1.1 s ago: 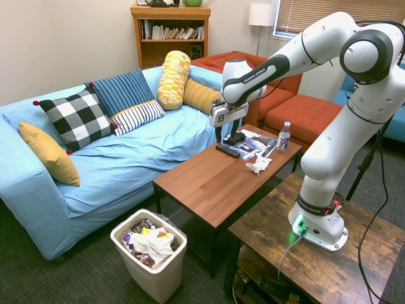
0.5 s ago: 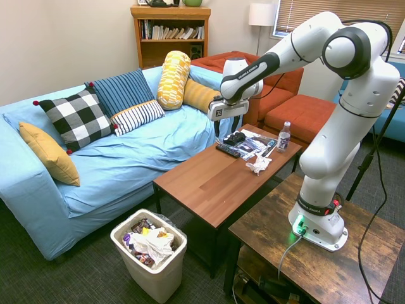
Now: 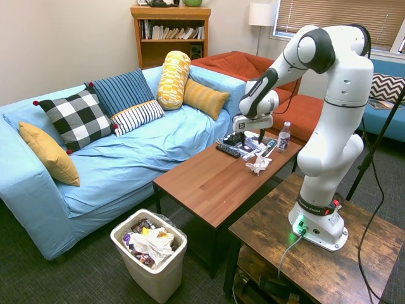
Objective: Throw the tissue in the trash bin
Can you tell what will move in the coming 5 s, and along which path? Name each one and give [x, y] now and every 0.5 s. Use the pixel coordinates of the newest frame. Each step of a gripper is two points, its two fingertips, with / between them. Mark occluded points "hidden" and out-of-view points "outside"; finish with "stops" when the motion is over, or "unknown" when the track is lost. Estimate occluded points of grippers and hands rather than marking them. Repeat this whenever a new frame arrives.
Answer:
crumpled white tissue: [258, 165] [258, 165] [258, 165] [257, 165] [256, 163] [257, 163] [252, 155] [231, 140] [202, 158] [174, 176] [165, 196]
robot gripper: [244, 146]/[259, 143] [252, 162]/[268, 159] [253, 165]/[269, 163] [251, 167]/[266, 166] [251, 167]/[262, 167] [252, 166]/[258, 166] [247, 157]/[252, 157] [225, 144]/[230, 142] [197, 163]/[201, 160] [170, 183]/[174, 178] [159, 202]/[164, 196]

